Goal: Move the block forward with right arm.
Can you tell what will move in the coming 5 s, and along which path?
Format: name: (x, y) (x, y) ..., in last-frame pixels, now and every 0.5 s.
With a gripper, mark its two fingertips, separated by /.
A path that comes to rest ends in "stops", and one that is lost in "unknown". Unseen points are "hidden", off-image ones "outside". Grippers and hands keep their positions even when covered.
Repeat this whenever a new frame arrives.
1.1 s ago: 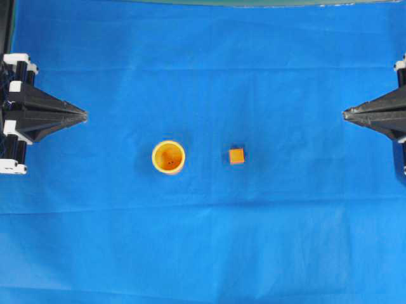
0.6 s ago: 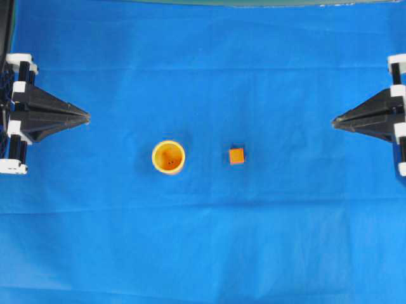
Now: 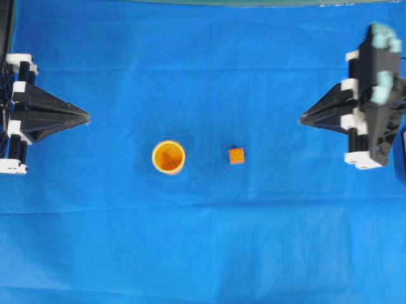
orange block: (237, 156) (237, 156) (237, 156) (237, 156) (237, 156) (237, 156) (237, 156) (243, 156) hidden (272, 164) (278, 204)
robot's right gripper: (291, 128)/(291, 113) (263, 142)/(265, 110) (238, 154)/(240, 114) (233, 165)/(232, 128) (226, 173)/(223, 138) (221, 177)/(218, 142) (225, 178)/(222, 145) (227, 174)/(225, 145) (248, 165)/(245, 132) (260, 185)/(254, 149) (268, 229)/(257, 191)

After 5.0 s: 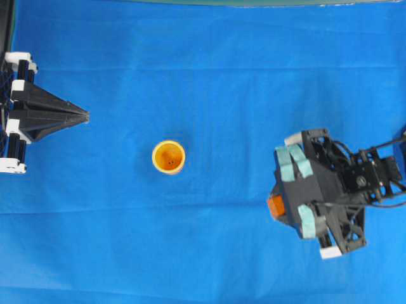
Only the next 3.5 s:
orange block: (278, 206) (291, 244) (287, 288) hidden hidden hidden hidden hidden
robot's right gripper: (269, 230)/(257, 193) (281, 270)/(268, 230) outside/(258, 276) outside outside stops

